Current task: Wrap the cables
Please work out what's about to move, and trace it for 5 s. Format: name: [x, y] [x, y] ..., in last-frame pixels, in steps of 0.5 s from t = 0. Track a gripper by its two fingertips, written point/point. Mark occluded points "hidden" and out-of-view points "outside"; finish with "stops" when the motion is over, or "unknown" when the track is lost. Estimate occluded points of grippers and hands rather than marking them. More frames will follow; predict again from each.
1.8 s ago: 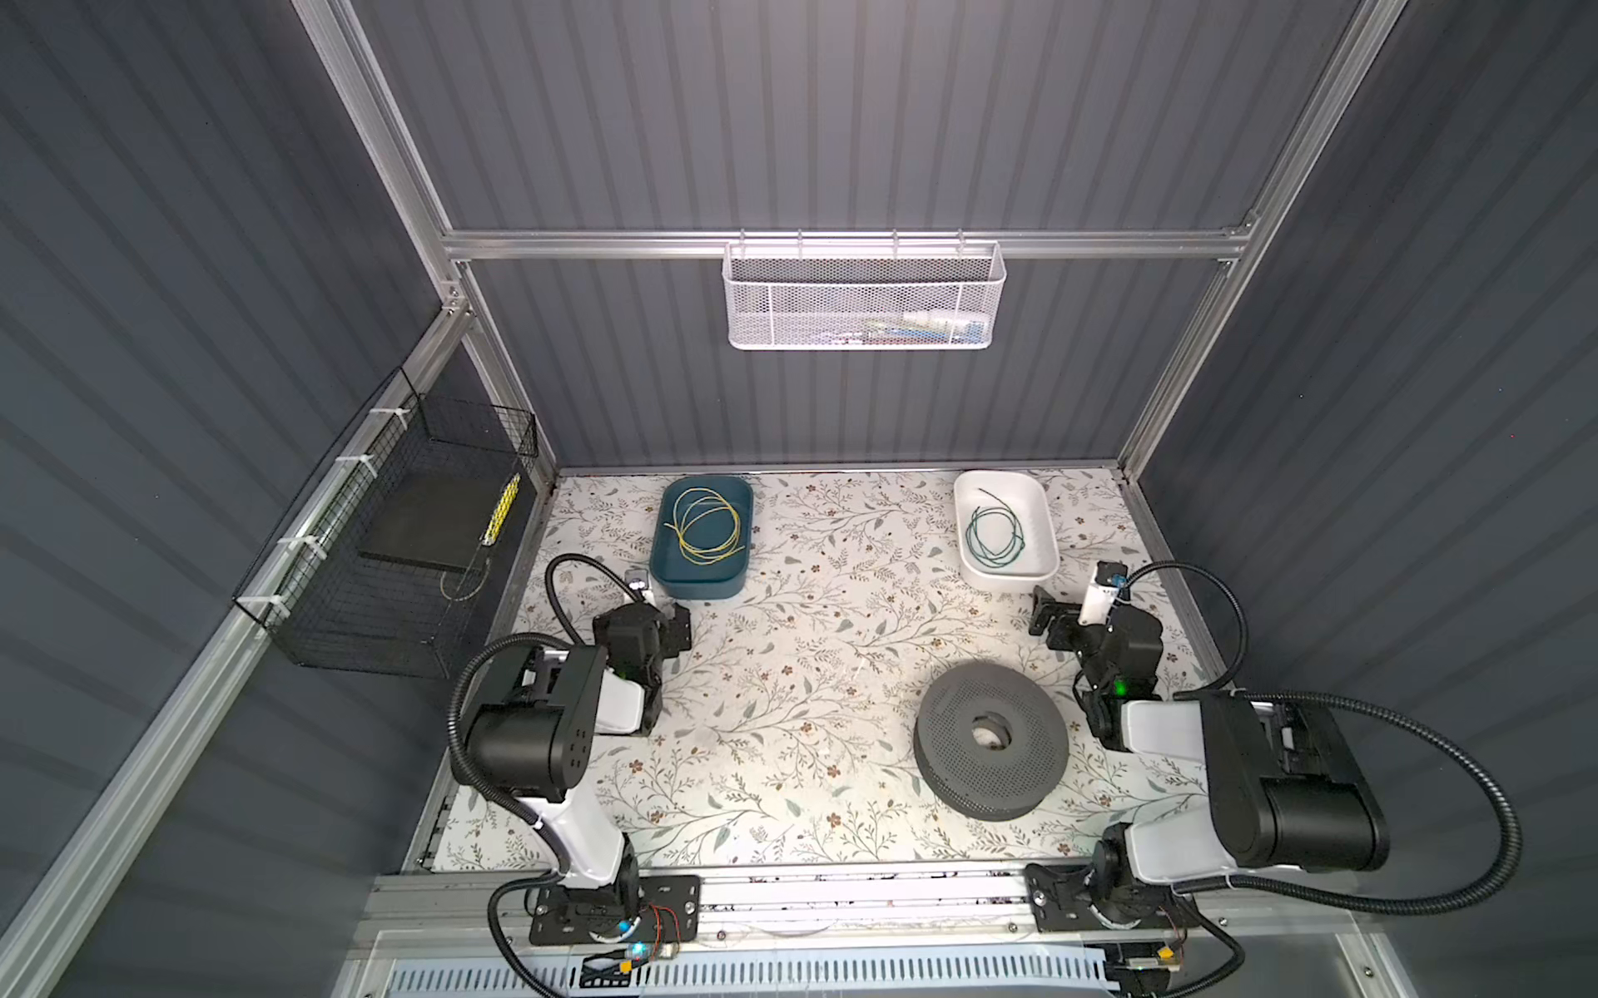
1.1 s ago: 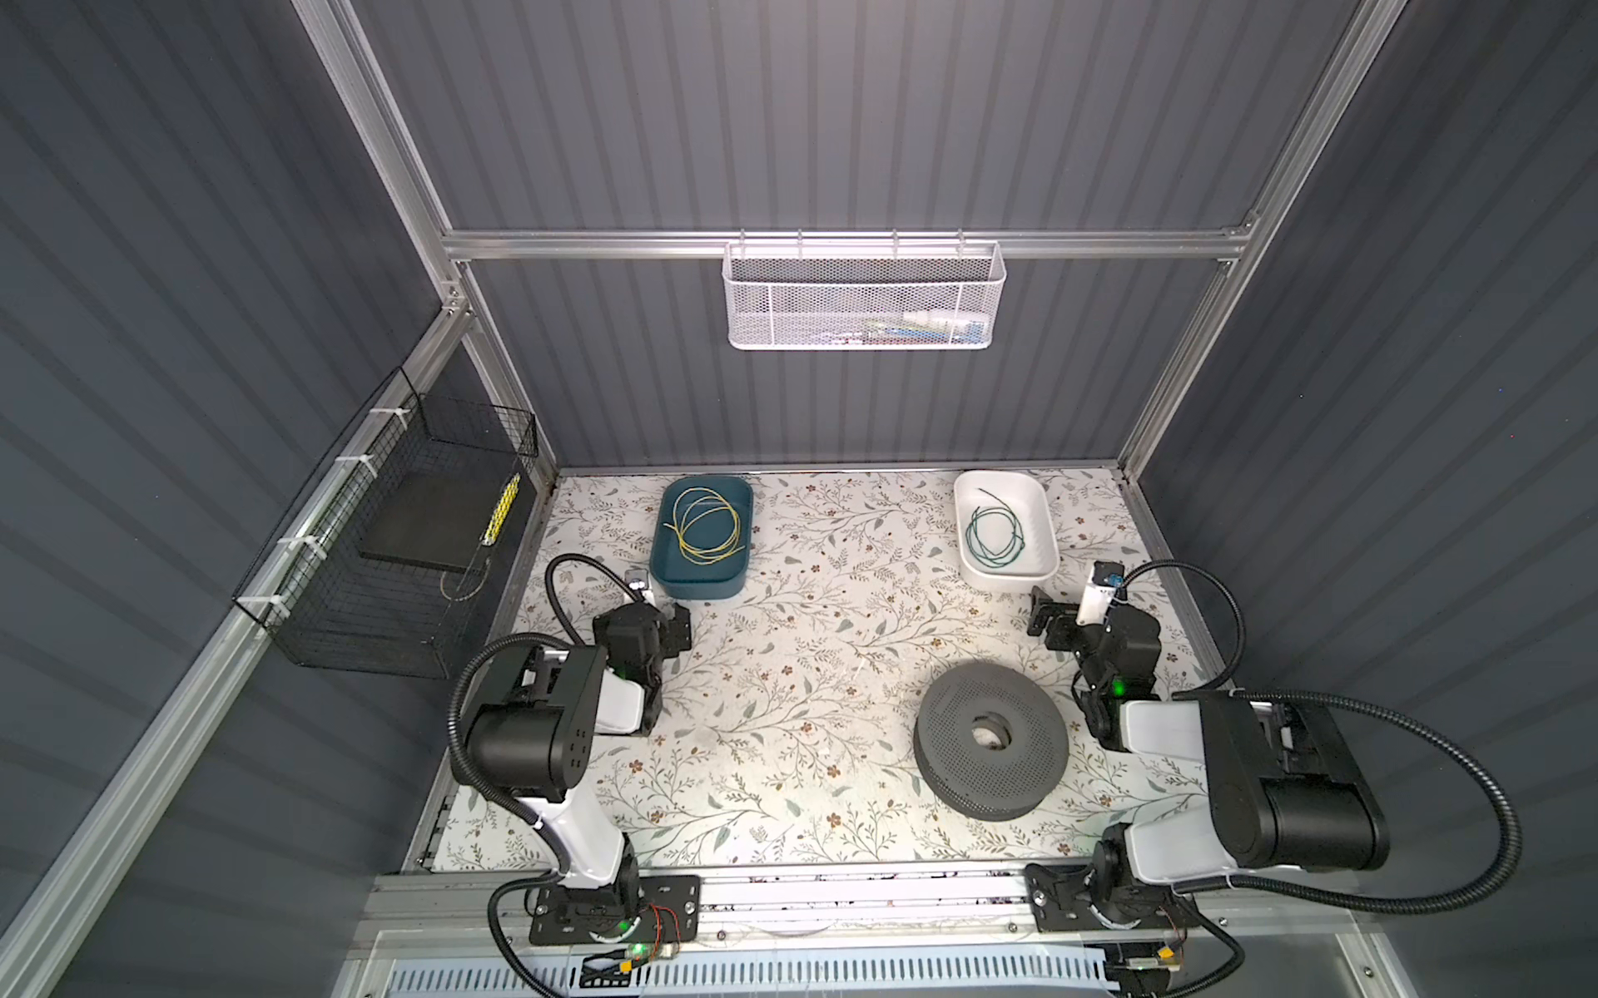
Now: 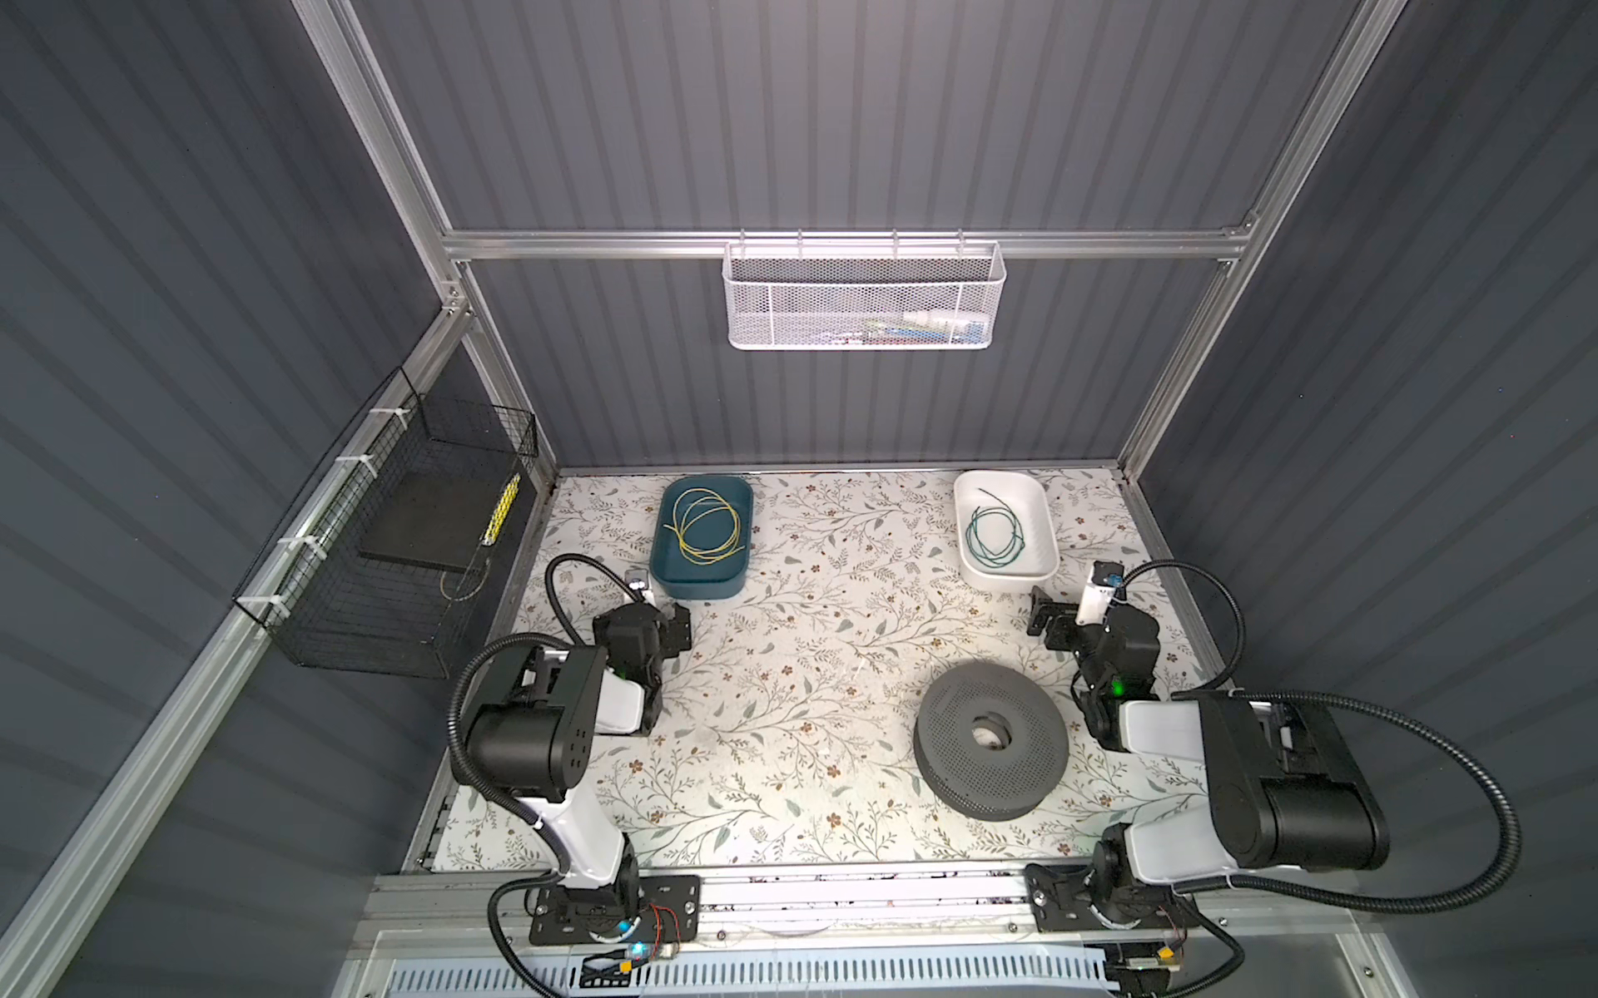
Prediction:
grey perforated spool: [991, 739] [991, 739] [991, 739] [991, 739] [991, 739] [991, 739] [991, 739] [991, 739] [991, 739] [991, 739] [947, 733]
robot's left gripper: [616, 612]/[674, 607] [616, 612]/[674, 607] [616, 612]/[675, 607] [616, 612]/[674, 607] [617, 612]/[675, 607] [608, 590]/[669, 584] [585, 509]/[650, 489] [573, 608]/[619, 564] [631, 627]/[664, 586] [681, 626]/[711, 591] [687, 604]/[717, 572]
robot's right gripper: [1036, 585]/[1094, 587] [1036, 585]/[1094, 587] [1036, 585]/[1094, 587] [1036, 585]/[1094, 587] [1037, 585]/[1095, 587] [1043, 563]/[1105, 566] [1050, 496]/[1108, 521] [1035, 545]/[1079, 578] [1034, 623]/[1077, 654] [1028, 685]/[1073, 721] [987, 698]/[1019, 726]

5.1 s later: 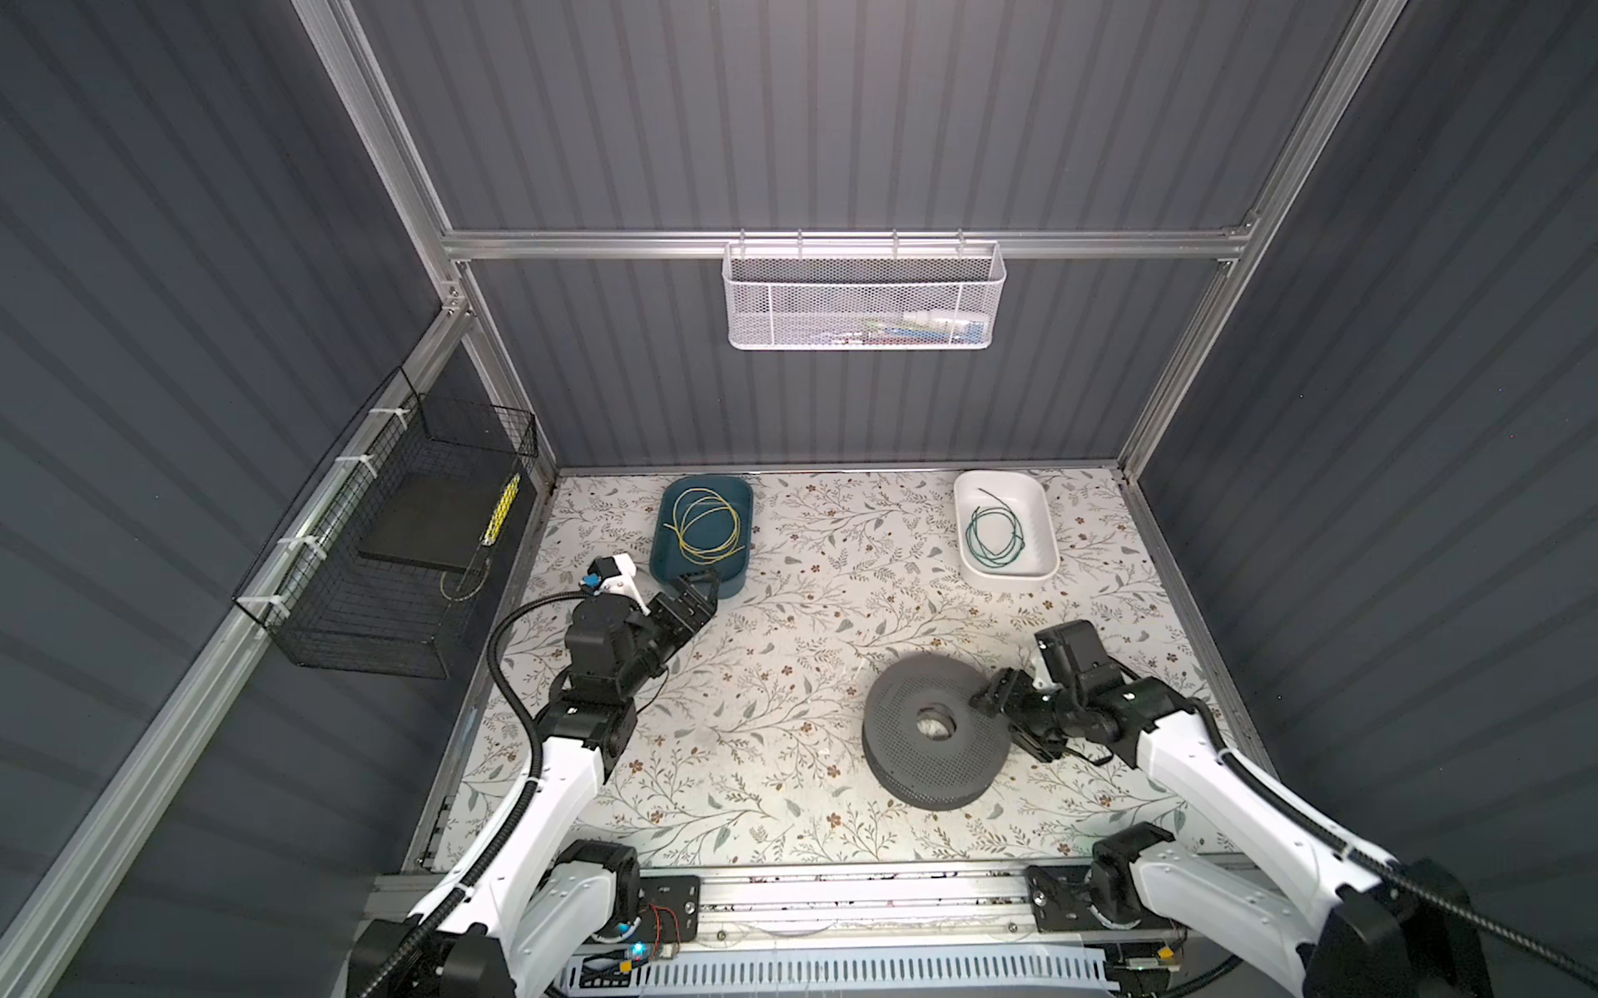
grey perforated spool: [936, 731] [894, 720] [869, 714] [869, 712] [869, 685] [867, 672] stops
robot's left gripper: [686, 604]/[717, 572] [681, 607]/[715, 575] [668, 596]/[711, 561] [688, 600]/[727, 568] [687, 594]/[726, 562] [676, 579]/[719, 549] [679, 504]/[714, 492] [721, 534]/[749, 535] [722, 539]/[748, 542] [711, 505]/[742, 508] [698, 510]/[725, 516]
robot's right gripper: [968, 694]/[998, 722] [893, 626]/[919, 650] [913, 622]/[946, 641] [899, 711]/[933, 721] [889, 666]/[919, 678] [887, 653]/[927, 664] [929, 613]/[972, 618] [933, 636]/[969, 641] stops

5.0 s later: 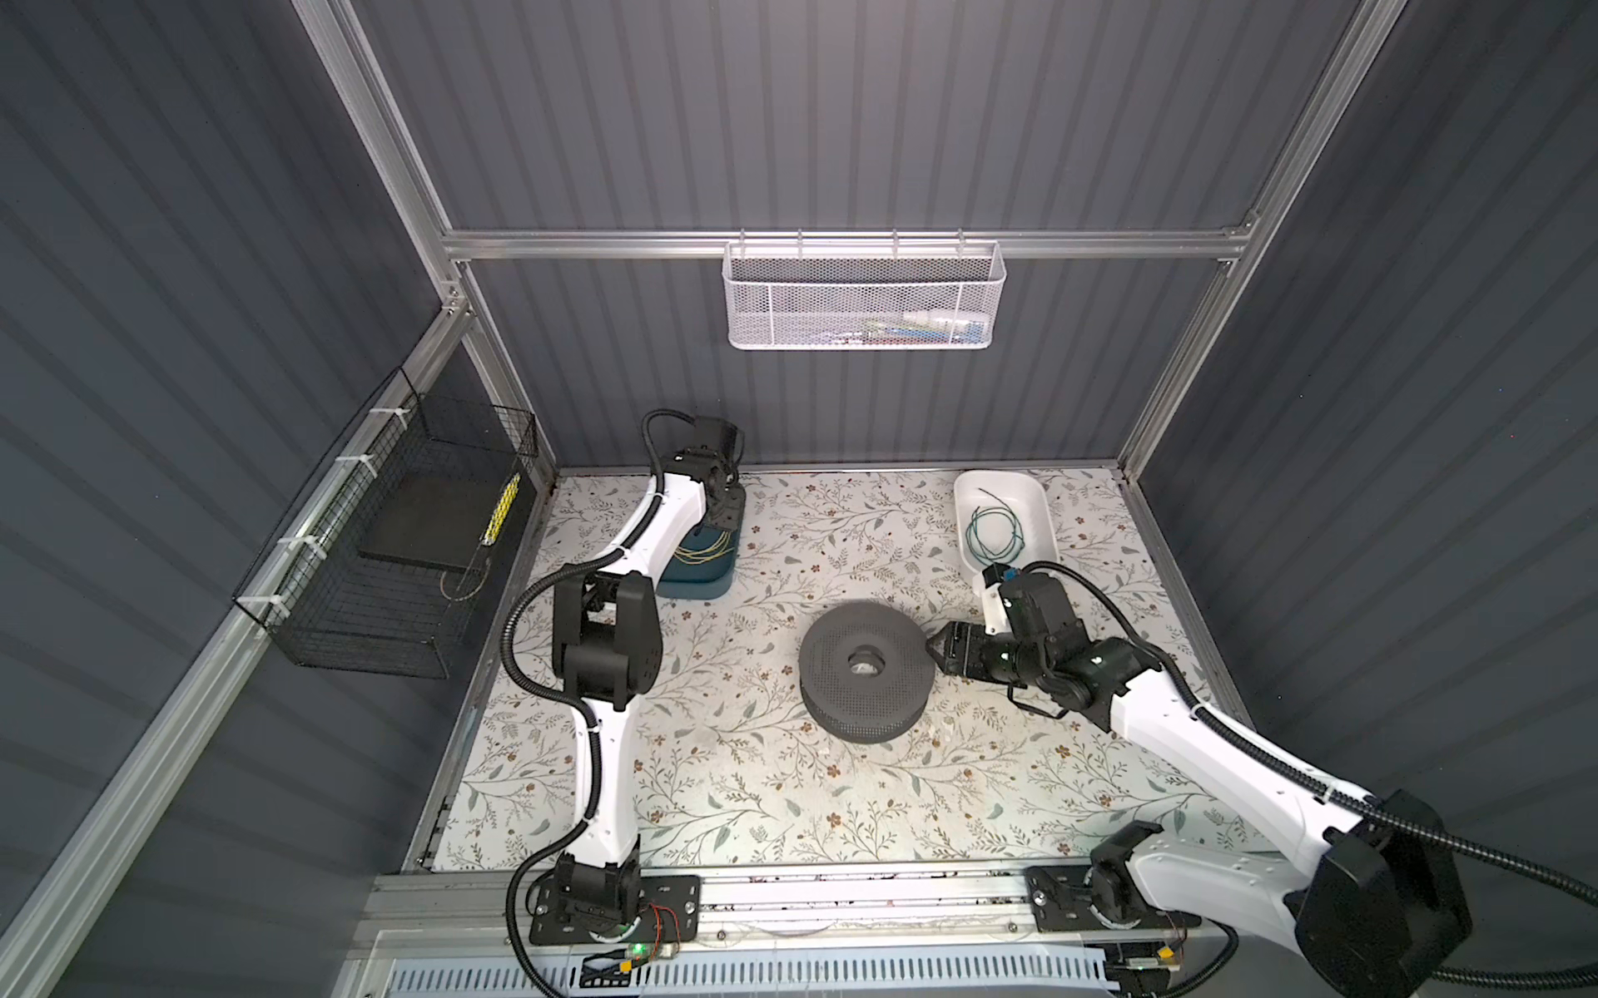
yellow cable: [704, 529] [704, 529] [704, 529] [716, 492] [771, 457] [882, 514] [914, 535] [930, 528] [1006, 495] [1042, 487] [1035, 504]
robot's left gripper: [698, 510]/[725, 516] [711, 534]/[732, 540] [715, 543]/[716, 544] [710, 483]/[711, 483] [752, 457]/[754, 458] [869, 564]/[869, 564] [894, 570]/[894, 570] [897, 574]/[898, 574] [876, 603]/[877, 603] [838, 604]/[839, 605] [840, 579]/[841, 580]
robot's right gripper: [926, 639]/[960, 645] [924, 638]/[958, 643] [924, 638]/[958, 645] [921, 637]/[954, 644] [917, 583]/[945, 585] [915, 552]/[936, 552] [911, 549]/[930, 551] [936, 531]/[936, 531] [1047, 469]/[1047, 469] [1111, 459]/[1111, 459] [1100, 504]/[1100, 504]

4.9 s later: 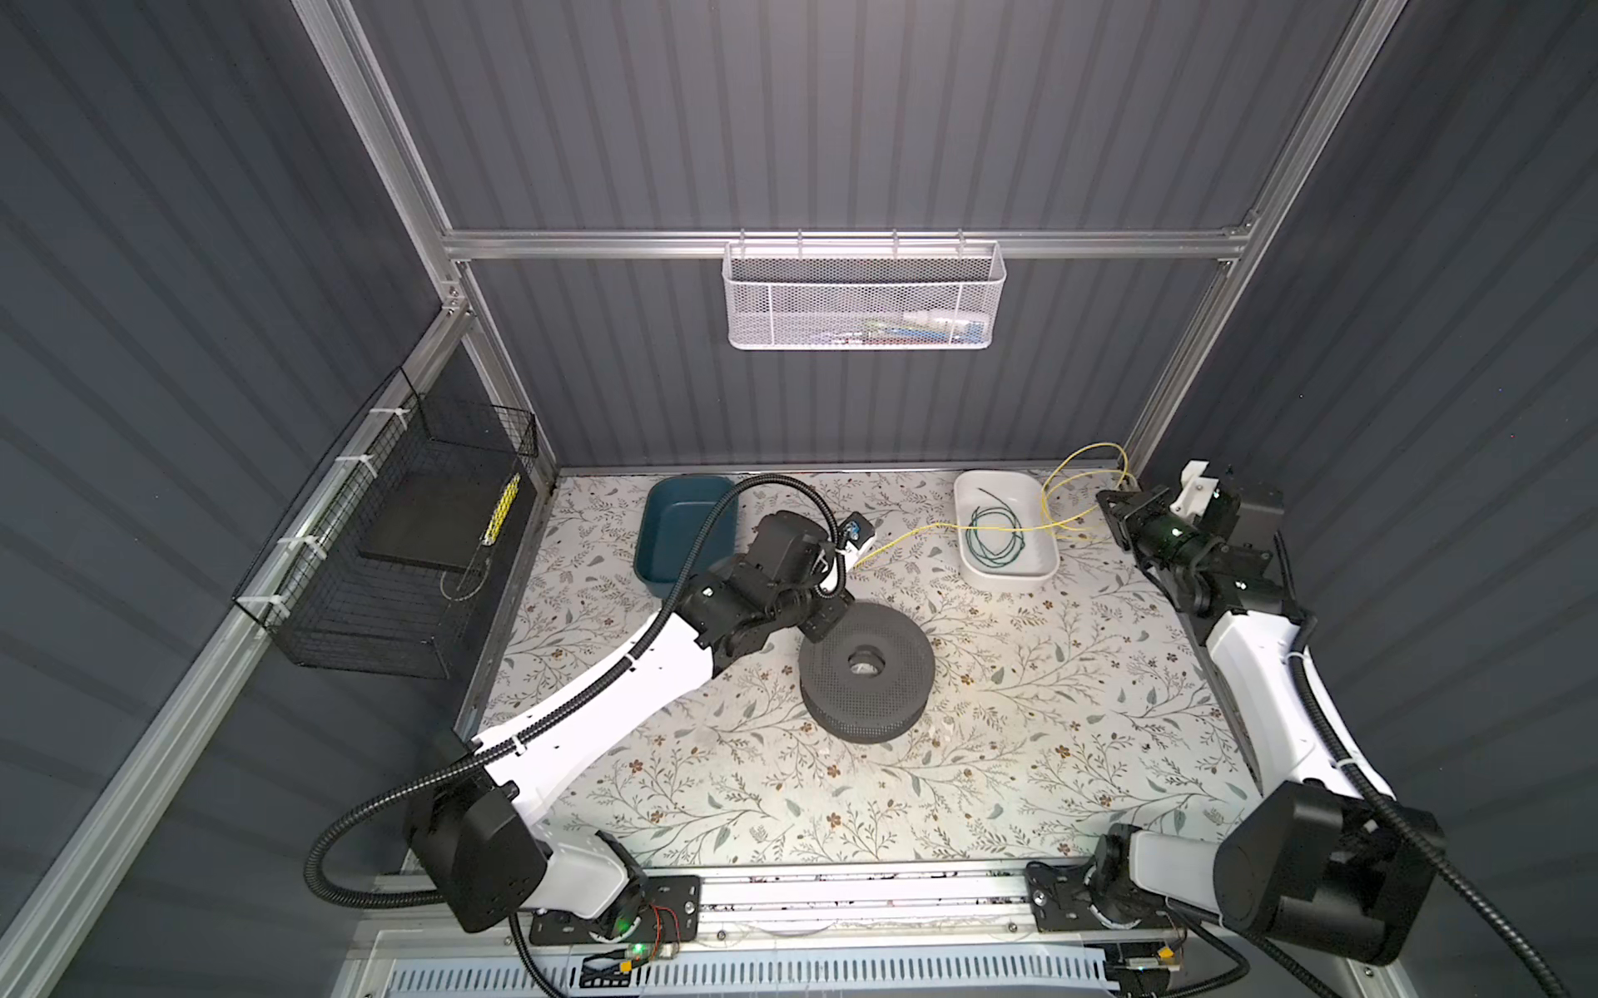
robot's left gripper: [837, 582]/[837, 583] [885, 563]/[886, 564] [915, 540]/[916, 541] [907, 536]/[908, 537] [921, 548]/[921, 550] [820, 497]/[862, 521] [865, 515]/[895, 518] [909, 537]/[923, 537] [904, 528]/[904, 528] [891, 531]/[912, 529] [911, 544]/[912, 544]
robot's right gripper: [1102, 493]/[1102, 493] [1085, 522]/[1088, 531] [1076, 521]/[1084, 548] [1020, 523]/[1028, 550] [944, 488]/[946, 493] [979, 497]/[979, 497] [964, 514]/[964, 514] [947, 520]/[947, 520] stops

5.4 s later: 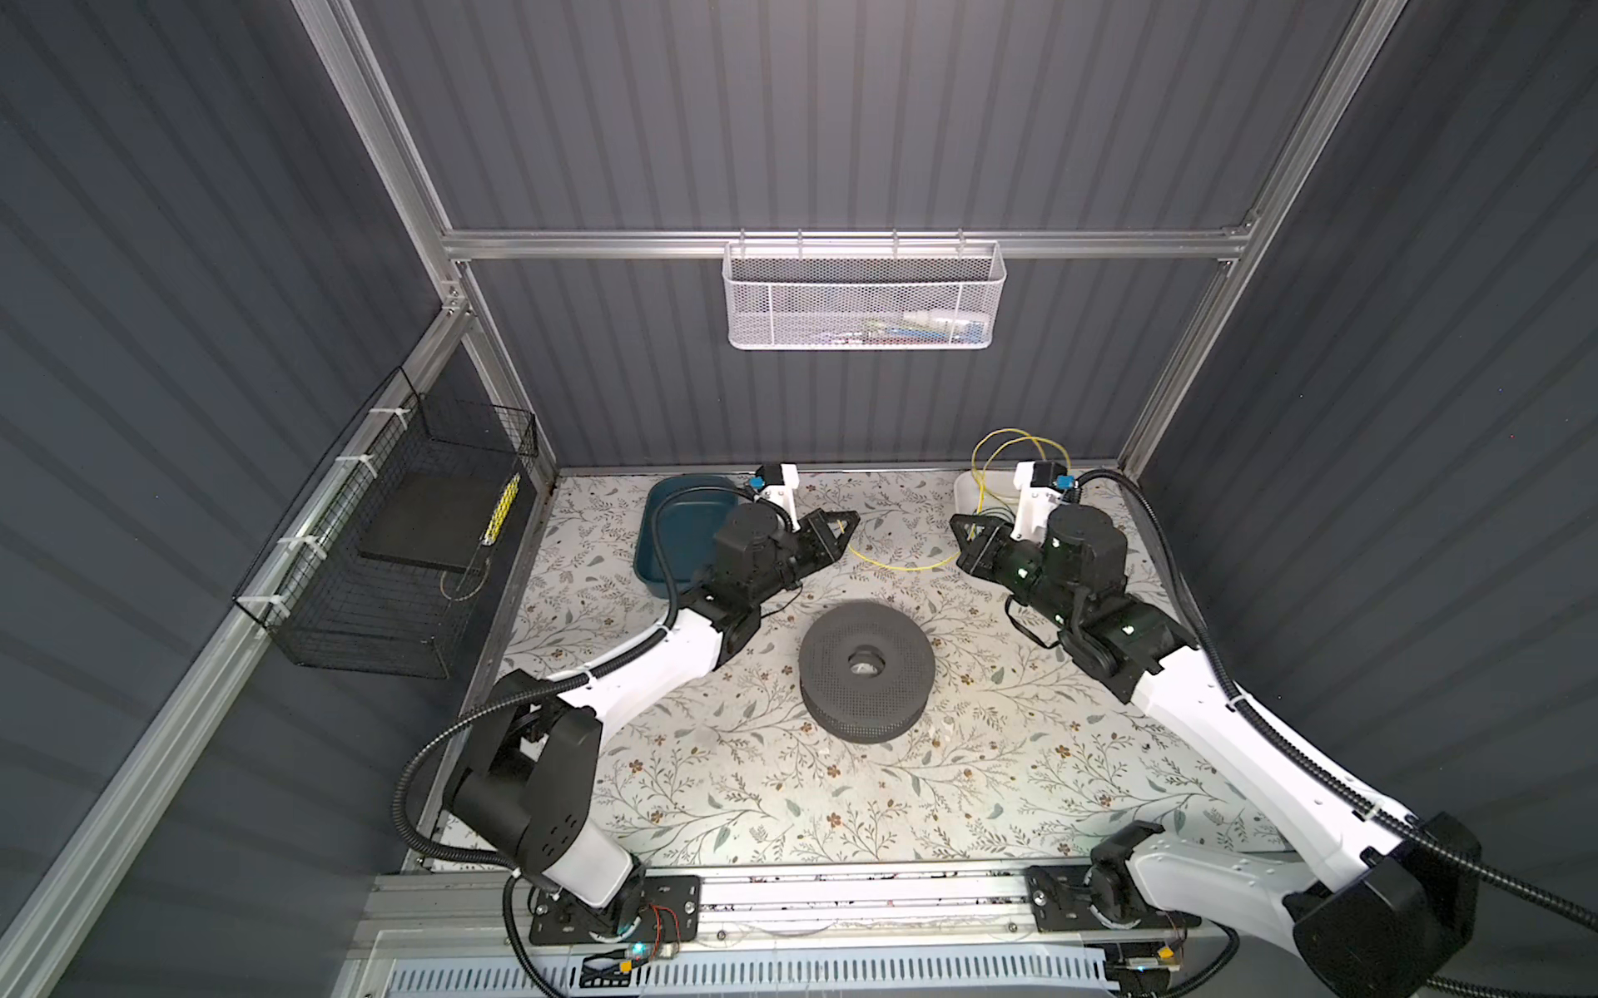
yellow cable: [989, 494] [984, 486] [994, 489] [1011, 500] [1005, 508] [997, 515] [1006, 532] stops
robot's left gripper: [854, 515]/[855, 515] [824, 482]/[824, 482] [767, 485]/[767, 479] [869, 452]/[910, 471] [905, 534]/[931, 562] [921, 564]/[921, 566] [910, 560]/[911, 561] [908, 555]/[909, 557] stops
robot's right gripper: [954, 516]/[954, 516] [958, 484]/[959, 484] [964, 474]/[964, 474] [959, 473]/[959, 473] [938, 496]/[938, 496] [932, 510]/[933, 511] [988, 491]/[1004, 513] [1080, 523]/[1101, 548] [1058, 563]/[1073, 590] [1056, 556]/[1065, 577] [1069, 559]/[1075, 574]

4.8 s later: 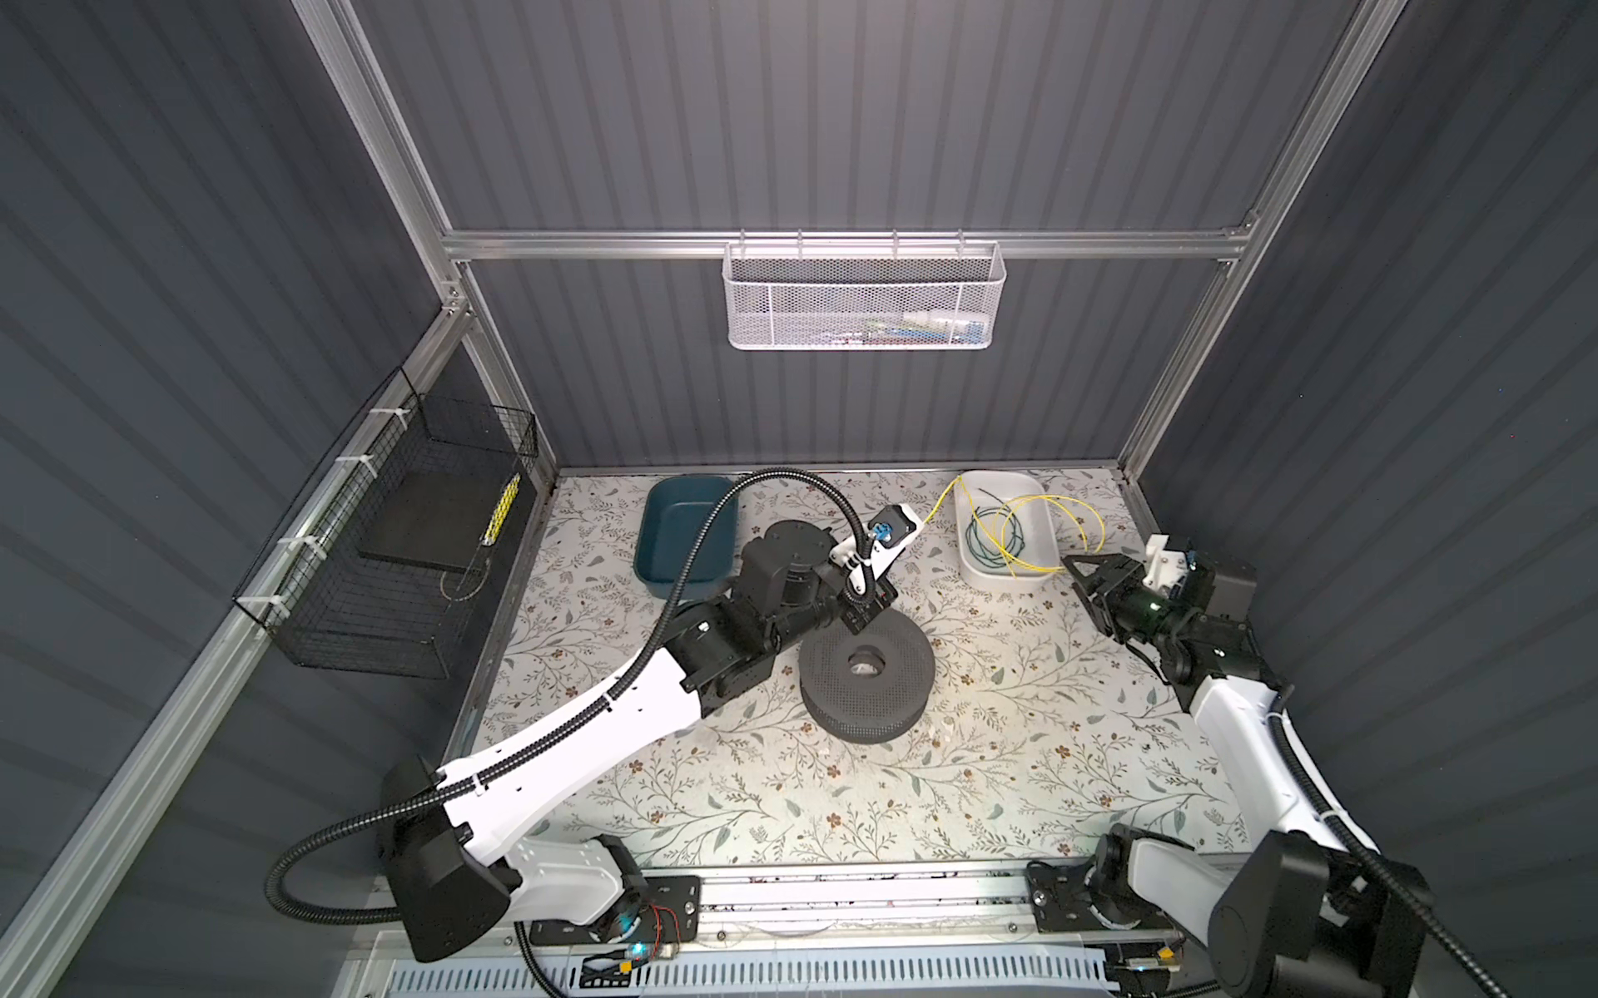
yellow cable: [1021, 529] [1012, 536] [1016, 532] [1084, 494] [1056, 492] [1035, 494] [1011, 494] [971, 505] [932, 517] [1010, 518] [1016, 511]
robot's left gripper: [900, 549]/[901, 550] [900, 551]/[901, 552] [893, 565]/[894, 566] [829, 590]/[830, 591] [805, 601]/[812, 615] [797, 493]/[832, 544] [965, 498]/[982, 533] [1014, 519]/[1024, 539] [1021, 541]/[1022, 543] stops
robot's right gripper: [1067, 557]/[1076, 578] [1068, 558]/[1071, 568] [1076, 552]/[1076, 553] [1152, 493]/[1152, 493] [1131, 488]/[1131, 488] [1083, 493]/[1083, 493] [1045, 497]/[1045, 497] [1032, 501]/[1032, 501] [1023, 508]/[1024, 509] [1078, 501]/[1086, 518] [1031, 531]/[1037, 545]

